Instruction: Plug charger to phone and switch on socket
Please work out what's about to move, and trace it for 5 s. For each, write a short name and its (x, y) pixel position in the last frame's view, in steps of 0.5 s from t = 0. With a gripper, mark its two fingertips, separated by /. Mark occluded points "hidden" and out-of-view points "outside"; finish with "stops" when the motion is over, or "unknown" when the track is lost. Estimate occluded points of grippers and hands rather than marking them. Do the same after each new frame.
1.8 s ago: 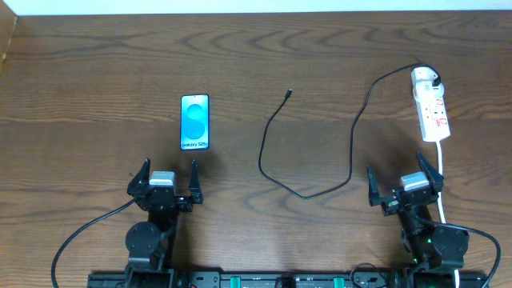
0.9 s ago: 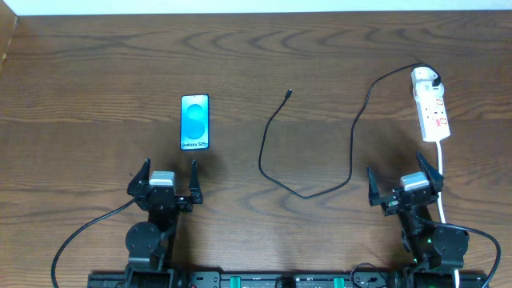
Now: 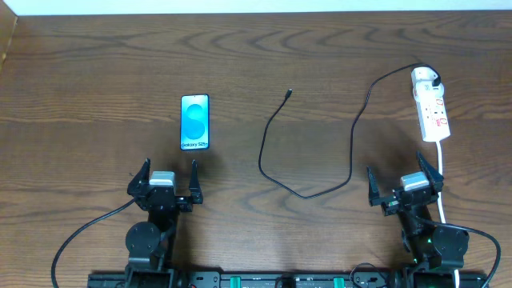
robot's left gripper: (151, 160)/(193, 163) (150, 160)/(193, 163) (150, 160)/(193, 163) (152, 159)/(195, 163) (150, 152)/(194, 157) (157, 121)/(201, 130) (174, 95)/(213, 103) (182, 101)/(217, 106) (179, 94)/(214, 98) (176, 112)/(210, 113) (178, 116)/(210, 115)

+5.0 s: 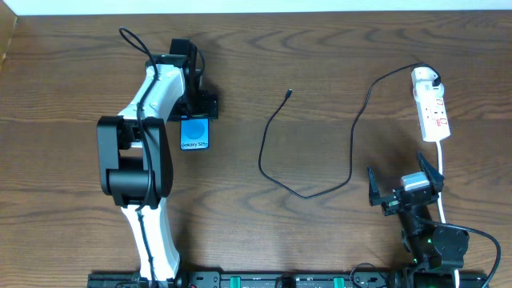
blue-screen smartphone: (194, 122) (194, 122) (196, 122) (196, 122) (194, 122) (196, 118) (203, 125) (216, 126) (230, 124) (244, 122) (227, 127)
robot's left gripper: (178, 116)/(210, 115) (178, 116)/(211, 115) (182, 118)/(209, 116) (183, 118)/(207, 117) (182, 119)/(207, 118) (183, 110)/(208, 107) (192, 121)/(217, 117) (203, 125)/(227, 119) (220, 124)/(241, 116) (237, 120)/(253, 109) (209, 122)/(231, 115)

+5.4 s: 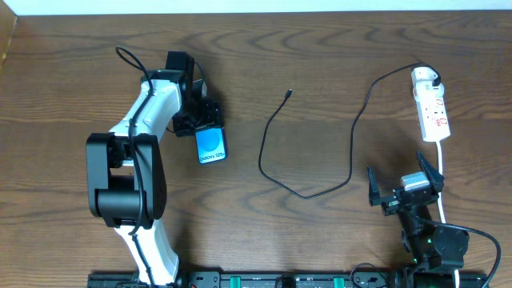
robot's left gripper: (196, 128)/(220, 123) (193, 130)/(217, 125) (193, 130)/(217, 126) (190, 130)/(213, 127) (188, 130)/(212, 127) (187, 130)/(212, 129) (184, 130)/(212, 129) (181, 131)/(214, 131) (180, 133)/(213, 136) (187, 131)/(220, 134) (187, 134)/(220, 137)

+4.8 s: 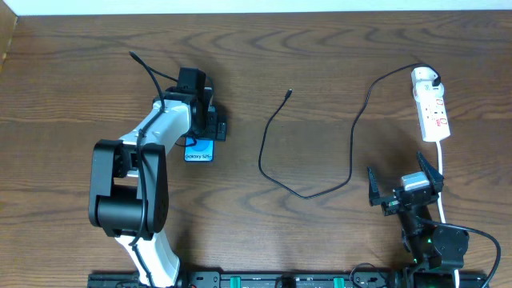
blue-screen smartphone: (201, 134) (201, 134) (201, 132) (203, 131) (204, 130) (203, 138) (205, 143) (211, 145) (216, 147) (223, 147) (237, 143)
robot's left gripper: (187, 131)/(220, 134) (187, 137)/(220, 140) (188, 132)/(220, 134) (190, 128)/(220, 131) (192, 128)/(216, 130) (191, 133)/(216, 134) (190, 142)/(215, 142) (197, 143)/(222, 142) (206, 145)/(230, 143) (212, 146)/(236, 142) (226, 143)/(246, 135)

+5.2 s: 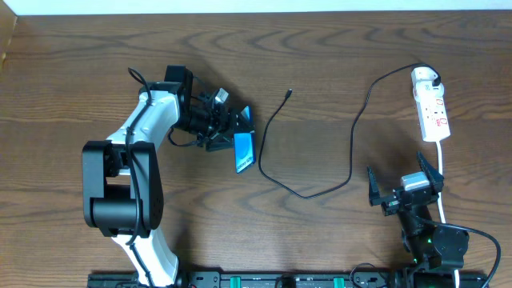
blue-screen smartphone: (244, 141) (252, 138) (254, 137) (255, 137) (255, 135) (255, 133) (255, 132) (254, 132) (251, 132) (246, 129) (247, 125)
robot's left gripper: (236, 140)/(252, 129) (244, 141)/(256, 121) (245, 143)/(255, 119) (248, 142)/(257, 117) (249, 142)/(257, 116) (249, 143)/(256, 116) (249, 143)/(256, 116) (249, 141)/(256, 114) (245, 141)/(253, 114) (240, 136)/(248, 111) (240, 132)/(248, 106)

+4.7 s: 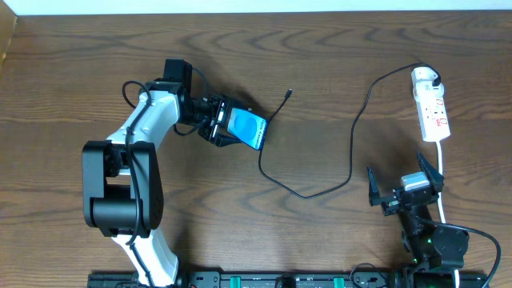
blue-screen smartphone: (246, 128) (247, 123) (247, 117) (248, 111) (249, 106) (249, 106) (249, 106) (248, 106) (247, 106) (251, 103) (270, 87)
robot's left gripper: (240, 135)/(248, 110) (240, 130)/(248, 105) (242, 123)/(248, 98) (243, 114)/(248, 88) (243, 114)/(248, 88) (243, 114)/(248, 88) (243, 114)/(248, 88) (243, 114)/(248, 88) (243, 114)/(248, 88) (244, 113)/(248, 87) (244, 115)/(250, 79)
robot's right gripper: (369, 167)/(414, 153) (361, 168)/(403, 150) (350, 136)/(385, 110) (333, 110)/(347, 85) (310, 99)/(328, 83) (271, 99)/(294, 89) (252, 105)/(268, 100) (250, 105)/(259, 103) (254, 103)/(255, 103) (258, 101)/(258, 101) (282, 87)/(282, 87)

